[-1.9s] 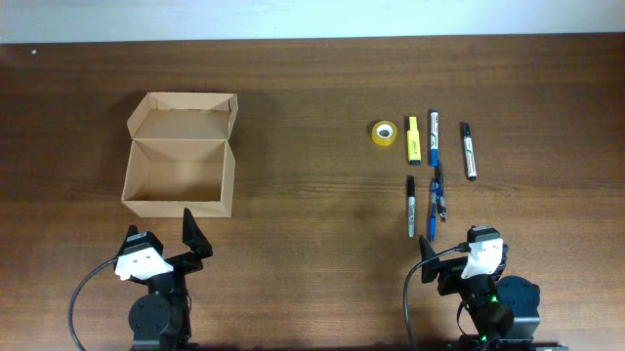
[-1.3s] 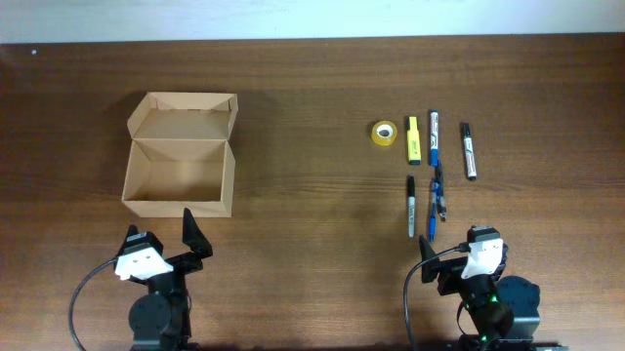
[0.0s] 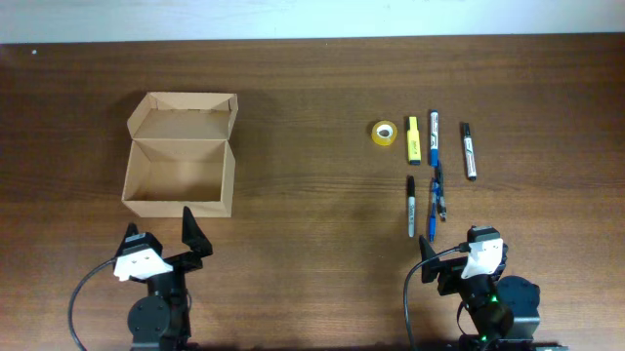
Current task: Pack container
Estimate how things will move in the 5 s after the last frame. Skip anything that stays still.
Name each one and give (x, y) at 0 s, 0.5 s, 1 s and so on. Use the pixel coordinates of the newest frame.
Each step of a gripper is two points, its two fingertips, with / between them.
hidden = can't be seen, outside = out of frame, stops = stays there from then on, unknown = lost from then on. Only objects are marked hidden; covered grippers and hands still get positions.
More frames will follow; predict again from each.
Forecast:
open cardboard box: (181, 157) (181, 157) (181, 157) (181, 157) (181, 157) (188, 151) (223, 122) (261, 103) (301, 135) (307, 149) (307, 149)
robot's left gripper: (135, 224)/(186, 209) (169, 225)/(214, 216) (155, 149)/(205, 134) (174, 113)/(223, 103) (201, 167)/(248, 162) (231, 174)/(242, 174) (233, 164)/(233, 164) (325, 129)/(325, 129) (354, 163)/(354, 163) (330, 165)/(376, 163) (300, 109)/(354, 108)
robot's right gripper: (423, 238)/(470, 229) (423, 237)/(470, 227) (426, 236)/(474, 229) (438, 186)/(488, 176) (426, 176)/(473, 175) (451, 172)/(498, 177) (510, 174)/(556, 196) (512, 173)/(558, 197) (509, 177)/(553, 202) (508, 176)/(552, 201) (502, 166)/(541, 188)

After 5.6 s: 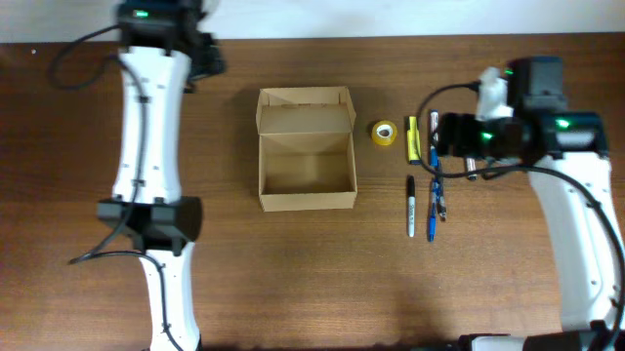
yellow tape roll: (384, 133) (384, 133) (384, 133) (384, 133) (384, 133) (384, 132) (386, 130) (388, 128) (380, 132) (351, 148) (322, 163)
robot's left gripper: (152, 83)/(204, 67) (81, 100)/(131, 75) stops
robot's right gripper: (431, 137)/(474, 142) (391, 121)/(429, 120) (383, 121)/(414, 123) (378, 130)/(404, 131) (380, 132)/(401, 133) (381, 132)/(400, 133) (384, 134)/(395, 135) (393, 138)/(394, 138) (402, 95)/(402, 95) (345, 93)/(345, 93) (301, 151)/(301, 151)

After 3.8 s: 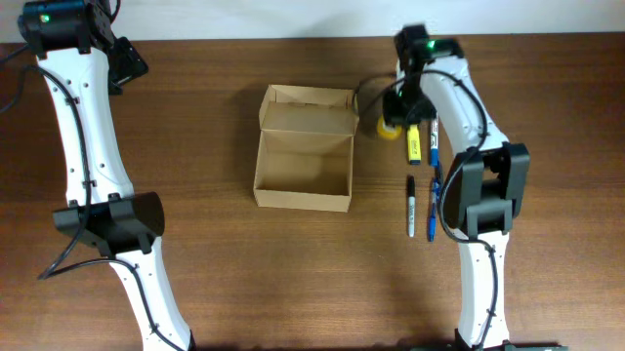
yellow tape roll: (390, 127) (361, 142) (332, 158) (309, 171) (312, 175) (314, 179) (314, 187) (314, 193) stops
robot's right gripper: (397, 122)/(397, 122) (379, 82)/(379, 82) (294, 127)/(294, 127) (306, 156)/(306, 155) (313, 159)/(313, 159) (320, 169)/(336, 153) (453, 79)/(489, 74) (419, 135)/(445, 138) (406, 139)/(429, 142) (404, 147)/(425, 149) (413, 147)/(415, 148)

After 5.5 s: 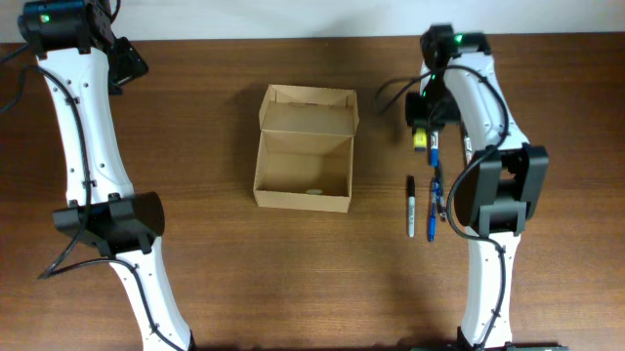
yellow highlighter: (419, 127) (364, 145) (308, 162) (298, 175) (305, 180) stops
white marker with blue cap: (434, 137) (434, 137) (434, 137) (434, 137) (434, 137) hidden hidden (434, 137) (434, 137) (432, 119) (403, 87)
robot's right gripper: (418, 128)/(420, 128) (347, 105)/(348, 104) (289, 160)/(289, 158) (307, 177)/(307, 175) (311, 186)/(315, 173) (323, 95)/(340, 83) (443, 88)/(464, 90) (422, 133)/(445, 136) (424, 148)/(443, 151) (430, 150)/(431, 150) (413, 75)/(414, 75)

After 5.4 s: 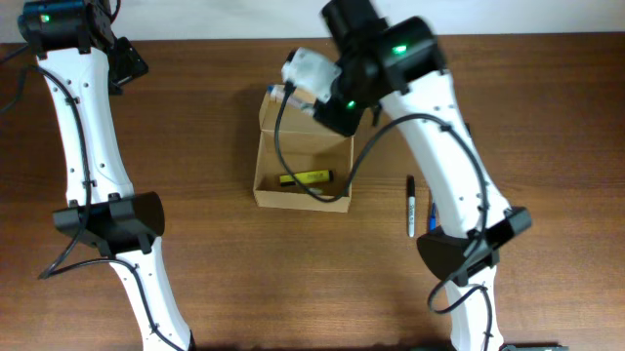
white marker with blue cap: (304, 105) (306, 153) (310, 178) (314, 180) stops
white marker with black cap: (469, 151) (469, 151) (469, 151) (469, 151) (469, 151) (469, 151) (469, 151) (468, 145) (447, 100) (353, 101) (303, 155)
robot's right gripper: (320, 118)/(320, 117) (323, 160)/(323, 159) (324, 180)/(327, 168) (325, 119)/(334, 106) (486, 74)/(506, 71) (473, 145)/(496, 146) (456, 153)/(477, 153) (468, 156)/(469, 156) (454, 99)/(454, 99) (334, 108)/(334, 108) (300, 165)/(300, 165)

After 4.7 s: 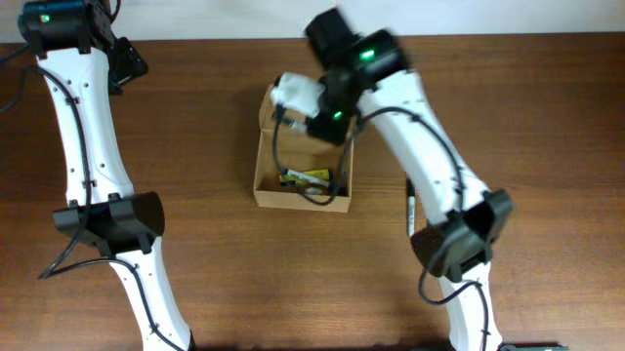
white marker with black cap: (306, 130) (301, 173) (302, 182) stops
slim grey marker with black cap: (411, 206) hidden hidden (411, 206) (411, 206) (411, 206) (411, 206) (411, 206) (411, 206) (412, 206) (414, 146)
robot's right gripper: (310, 134)/(310, 134) (305, 173)/(305, 172) (310, 191)/(312, 180) (291, 119)/(306, 96) (374, 100)/(400, 88) (416, 163)/(435, 159) (398, 185)/(421, 185) (408, 191)/(431, 194) (406, 199)/(426, 201) (414, 203)/(414, 203) (411, 138)/(412, 138)

